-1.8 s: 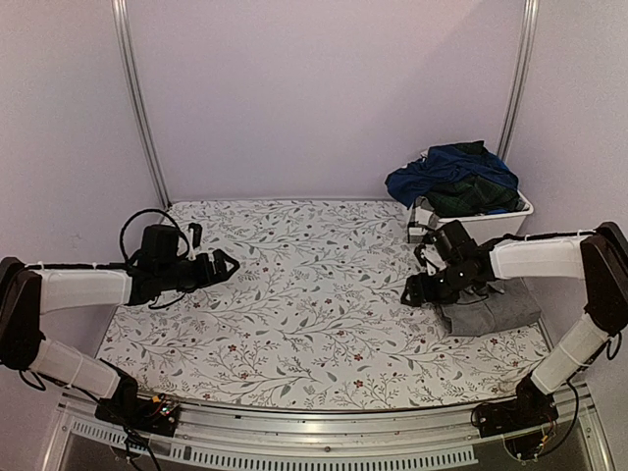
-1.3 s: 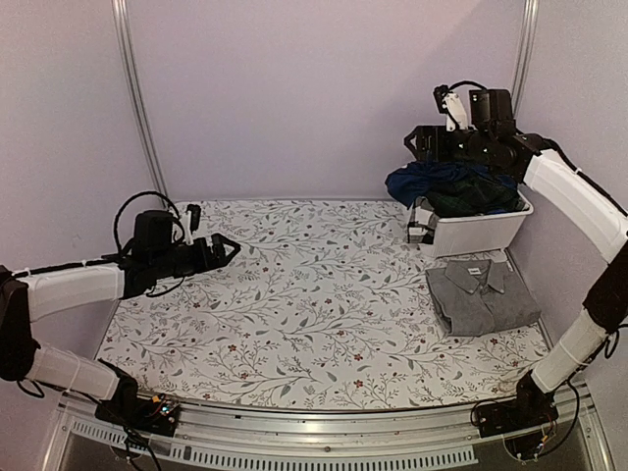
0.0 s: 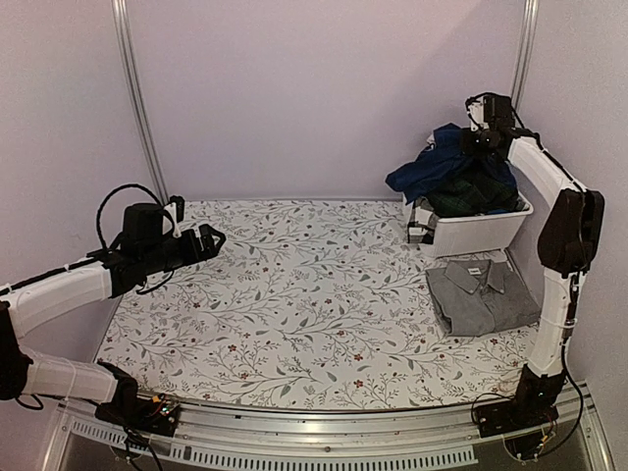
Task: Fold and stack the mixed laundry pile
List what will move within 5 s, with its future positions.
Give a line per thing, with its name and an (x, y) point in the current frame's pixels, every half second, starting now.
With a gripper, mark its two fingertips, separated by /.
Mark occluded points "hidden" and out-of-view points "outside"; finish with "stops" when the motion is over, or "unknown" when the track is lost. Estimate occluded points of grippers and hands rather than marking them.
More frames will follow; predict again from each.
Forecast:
navy Mickey Mouse T-shirt: (446, 164) (453, 145) (394, 137) (314, 172) (311, 289) (318, 308) (318, 308) (316, 306) (322, 260) (333, 218) (348, 210)
robot's left gripper: (196, 248)/(225, 238) (195, 248)/(225, 237) (192, 240)/(220, 228) (168, 235)/(194, 216) (176, 244)/(201, 228) (213, 284)/(236, 278) (219, 295)/(241, 288) (218, 296)/(241, 289) (218, 287)/(241, 279) (234, 289)/(257, 284) (255, 313)/(280, 315)
robot's right gripper: (464, 140)/(467, 140) (470, 106)/(472, 106) (441, 51)/(443, 52) (288, 101)/(289, 101) (320, 242)/(339, 242) (319, 317)/(334, 302) (348, 384)/(358, 359) (334, 359)/(334, 357) (311, 194)/(312, 194) (371, 72)/(372, 72) (380, 61)/(381, 60)

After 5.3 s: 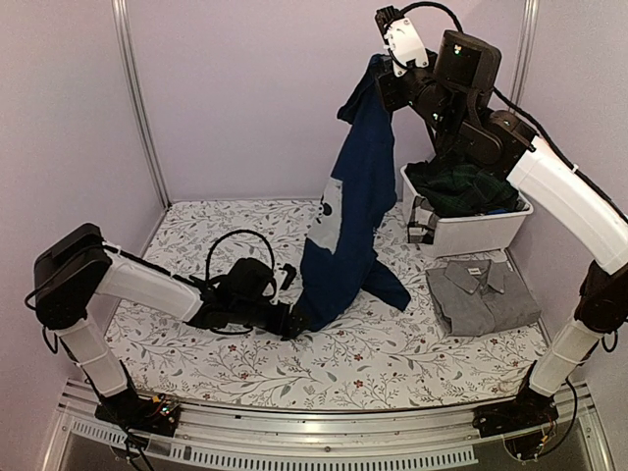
navy Mickey Mouse T-shirt: (351, 209) (346, 204) (272, 223) (240, 228) (247, 254) (284, 278) (282, 273) (273, 262) (264, 250) (218, 255) (224, 257)
robot's left gripper: (285, 315)/(310, 323) (258, 268)/(258, 268) (166, 140)/(166, 140) (126, 90)/(126, 90) (147, 122)/(147, 122) (280, 139)/(280, 139) (344, 221)/(344, 221) (258, 116)/(258, 116) (235, 110)/(235, 110) (119, 92)/(119, 92) (211, 84)/(211, 84)
robot's right gripper: (382, 61)/(383, 60) (379, 61)/(380, 60) (365, 145)/(365, 145) (378, 106)/(379, 106) (375, 233)/(376, 232) (402, 251)/(421, 250) (391, 262)/(405, 256) (351, 302)/(371, 281) (319, 327)/(332, 298) (251, 343)/(252, 341) (320, 282)/(321, 282)

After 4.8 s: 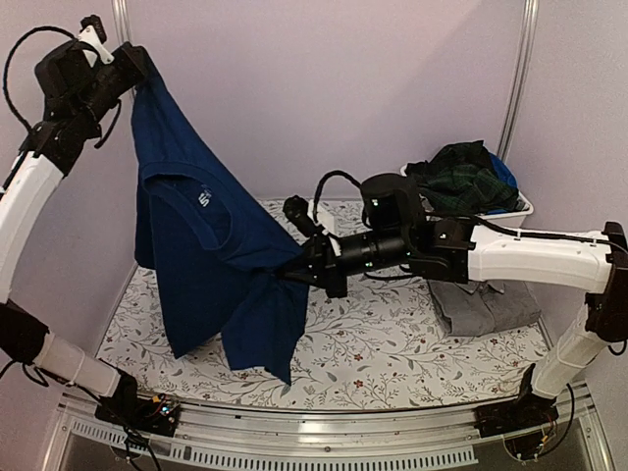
navy Mickey Mouse T-shirt: (210, 241) (253, 289) (261, 296) (261, 296) (270, 295) (272, 293) (272, 281) (273, 267) stops
robot's left gripper: (145, 54)/(145, 54) (255, 161)/(283, 157) (206, 233)/(229, 223) (203, 284)/(215, 277) (197, 239)/(197, 239) (194, 254)/(214, 243) (192, 277)/(196, 275) (193, 222)/(196, 221) (156, 234)/(182, 213) (160, 307)/(177, 291) (171, 301)/(172, 300)
robot's right gripper: (276, 274)/(277, 272) (341, 301)/(354, 295) (362, 305)/(386, 294) (343, 318)/(365, 301) (371, 274)/(377, 274) (361, 265)/(362, 265) (362, 256)/(363, 256) (366, 255)/(367, 256) (385, 257)/(402, 258) (372, 323)/(392, 321) (358, 308)/(368, 308)

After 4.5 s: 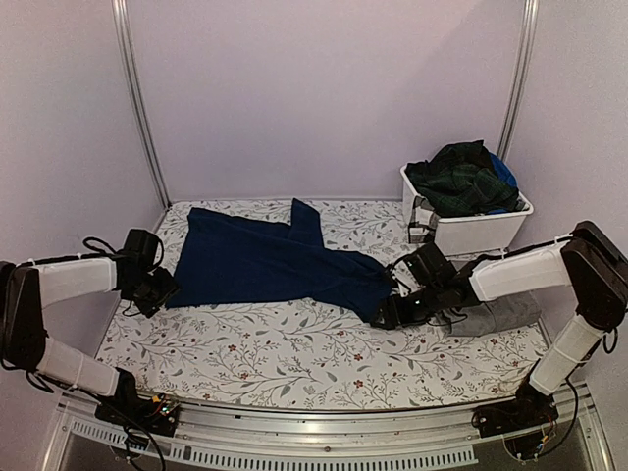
robot's left gripper: (159, 307)/(177, 291) (172, 300)/(172, 300) (142, 234)/(142, 234) (156, 278)/(156, 278) (158, 276)/(158, 276) (151, 267)/(151, 267) (152, 265)/(152, 265) (157, 274)/(157, 274) stops
robot's right gripper: (371, 323)/(391, 321) (359, 309)/(367, 308) (387, 259)/(391, 259) (381, 319)/(393, 321) (355, 319)/(368, 320) (361, 312)/(362, 312) (394, 310)/(399, 312) (376, 328)/(390, 328) (348, 351)/(363, 346) (382, 311)/(387, 307) (379, 292)/(399, 282)

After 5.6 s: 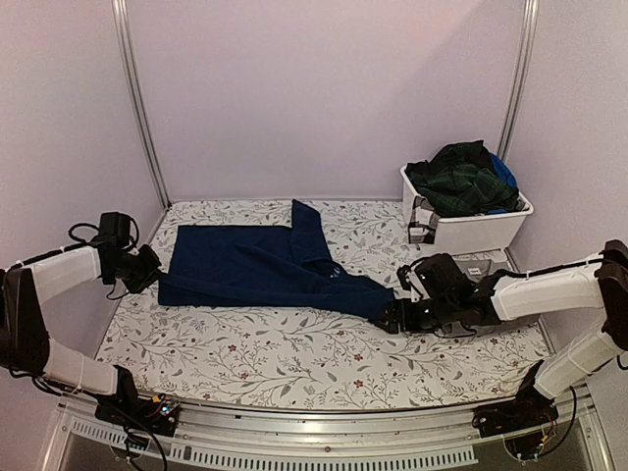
navy Mickey Mouse T-shirt: (272, 269) (273, 269) (277, 276) (277, 278) (277, 278) (277, 278) (278, 278) (282, 200) (295, 195) (311, 214) (300, 105)
robot's left gripper: (161, 274)/(161, 274) (157, 269)/(157, 269) (151, 264)/(151, 264) (155, 266)/(155, 266) (158, 265)/(158, 265) (156, 263)/(156, 263) (159, 260)/(159, 260) (139, 147)/(139, 147) (103, 74)/(103, 74) (160, 125)/(160, 125) (162, 49)/(162, 49)
robot's right gripper: (376, 321)/(401, 322) (393, 317)/(393, 318) (377, 343)/(377, 343) (389, 323)/(399, 323) (384, 356)/(400, 357) (366, 354)/(377, 356) (379, 352)/(380, 352) (425, 118)/(426, 118) (473, 34)/(474, 34) (439, 73)/(440, 73) (440, 26)/(440, 27)

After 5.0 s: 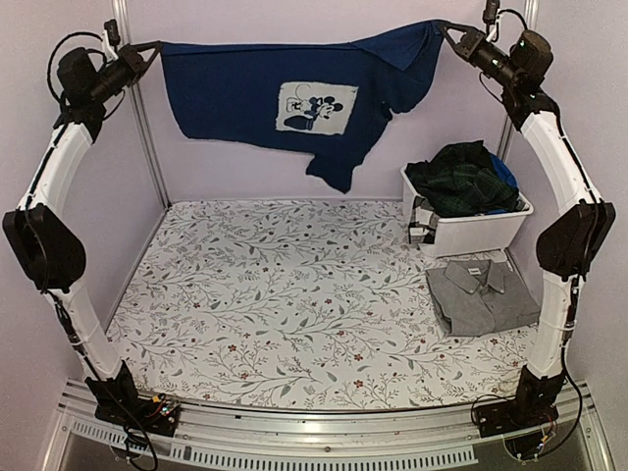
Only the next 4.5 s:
navy Mickey Mouse T-shirt: (299, 97) (301, 168) (293, 185) (297, 191) (287, 186) (281, 171) (286, 151) (285, 205) (279, 175) (280, 149)
robot's left gripper: (160, 47)/(160, 47) (186, 169)/(186, 169) (176, 149)/(176, 149) (169, 180)/(169, 180) (135, 102)/(135, 102) (169, 110)/(169, 110) (161, 129)/(161, 129) (173, 195)/(173, 195) (136, 115)/(136, 115) (81, 41)/(81, 41)
robot's right gripper: (441, 26)/(441, 26) (388, 138)/(388, 138) (382, 142)/(382, 143) (389, 155)/(389, 155) (405, 97)/(405, 98) (400, 88)/(400, 88) (402, 88)/(402, 88) (373, 180)/(374, 180) (398, 102)/(398, 103) outside

